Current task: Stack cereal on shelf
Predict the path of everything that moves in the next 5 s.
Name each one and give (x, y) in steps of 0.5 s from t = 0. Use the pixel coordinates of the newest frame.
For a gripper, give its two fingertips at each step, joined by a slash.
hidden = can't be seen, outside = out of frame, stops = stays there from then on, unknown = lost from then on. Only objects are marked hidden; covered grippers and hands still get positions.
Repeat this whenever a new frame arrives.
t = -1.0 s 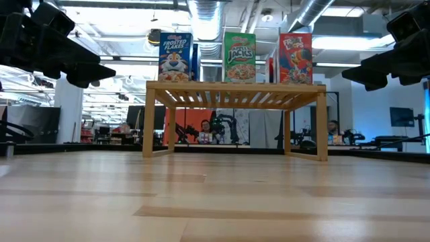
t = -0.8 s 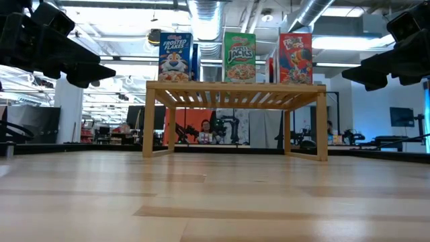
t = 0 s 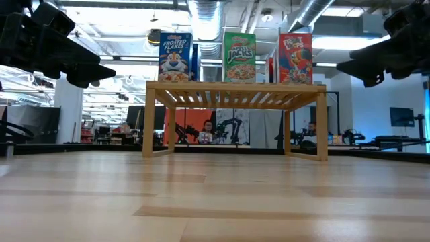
robot's right gripper: (351, 63)/(337, 75) (346, 54)/(336, 67) (349, 52)/(337, 66) stops

